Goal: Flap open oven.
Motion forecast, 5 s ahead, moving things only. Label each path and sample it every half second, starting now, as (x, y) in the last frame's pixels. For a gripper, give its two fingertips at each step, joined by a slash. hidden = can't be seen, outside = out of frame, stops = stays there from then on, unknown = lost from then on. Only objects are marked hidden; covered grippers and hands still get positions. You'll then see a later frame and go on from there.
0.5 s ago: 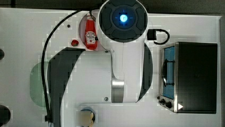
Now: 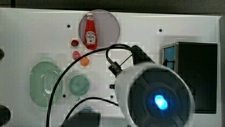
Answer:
blue oven door with black handle: (168, 72) (168, 72) (168, 72) (168, 72) (168, 72) (168, 72) (168, 72) (168, 72) (168, 72) (166, 72) (157, 72)
gripper: (136, 92)/(118, 72) (134, 87)/(120, 71) (132, 86)/(127, 79) (140, 81)/(134, 76) (162, 81)/(155, 79) (182, 80)/(176, 79) (179, 81)/(173, 80) (175, 78)/(169, 77) (173, 77)/(167, 77) (163, 74)/(158, 75) (149, 72)/(144, 72)

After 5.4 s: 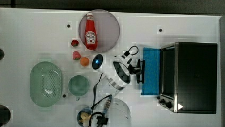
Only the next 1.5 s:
gripper: (140, 72)/(136, 73) (136, 73)/(133, 74) (137, 72)/(133, 72) (128, 64)/(123, 62)

